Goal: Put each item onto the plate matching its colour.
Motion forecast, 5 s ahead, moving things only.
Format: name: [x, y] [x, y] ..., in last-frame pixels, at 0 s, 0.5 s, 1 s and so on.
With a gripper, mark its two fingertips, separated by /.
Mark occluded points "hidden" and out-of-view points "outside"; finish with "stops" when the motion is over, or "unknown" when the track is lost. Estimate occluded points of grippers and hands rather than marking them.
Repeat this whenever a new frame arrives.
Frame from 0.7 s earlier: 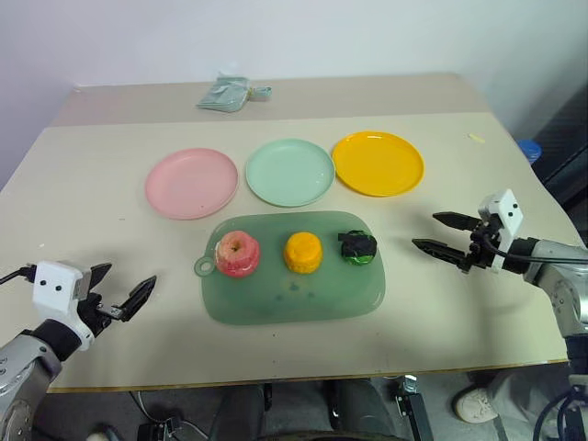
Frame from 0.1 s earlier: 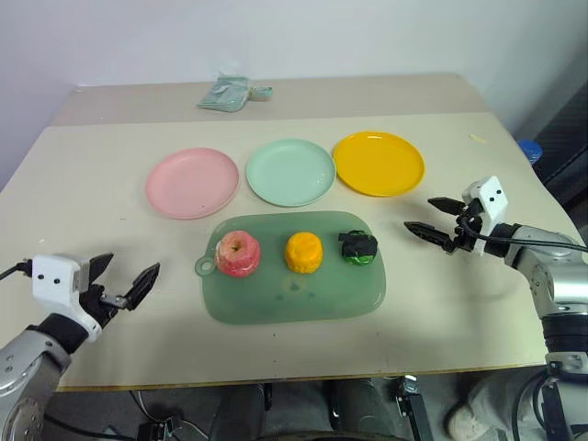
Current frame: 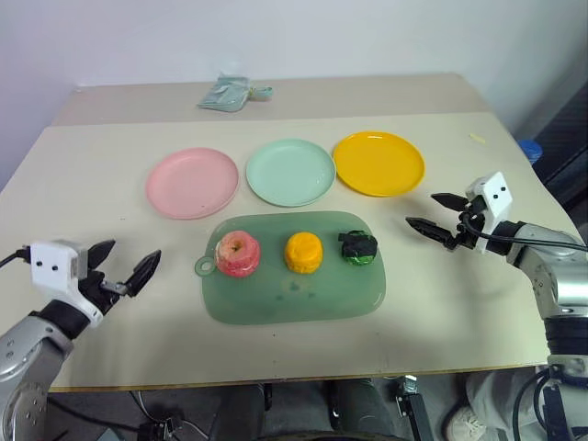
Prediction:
red apple: [237, 254] [237, 249] [237, 244] [220, 212] [204, 186] [198, 181] [196, 182] stops
yellow round cake: [303, 253] [303, 253] [303, 253] [304, 252] [305, 252] [302, 252] [307, 237] [343, 202] [379, 167] stops
green item with black tape: [358, 247] [358, 247] [358, 247] [358, 247] [358, 247] hidden hidden hidden [352, 246] [322, 217] [296, 184]
left gripper: [116, 240]/[161, 250] [170, 236]/[204, 256] [223, 232]/[246, 263] [185, 199]/[217, 223] [144, 170]/[185, 190] [185, 210]/[217, 238] [234, 258]/[256, 297] [244, 256]/[266, 296] [254, 254]/[276, 295] [198, 252]/[228, 283] [131, 250]/[171, 268]
right gripper: [430, 195]/[405, 219] [418, 212]/[394, 242] [405, 229]/[382, 265] [365, 225]/[346, 264] [319, 221]/[301, 262] [305, 225]/[287, 261] [306, 227]/[290, 259] [331, 231]/[317, 262] [356, 235]/[344, 266] [373, 220]/[357, 240] [404, 199]/[381, 222]

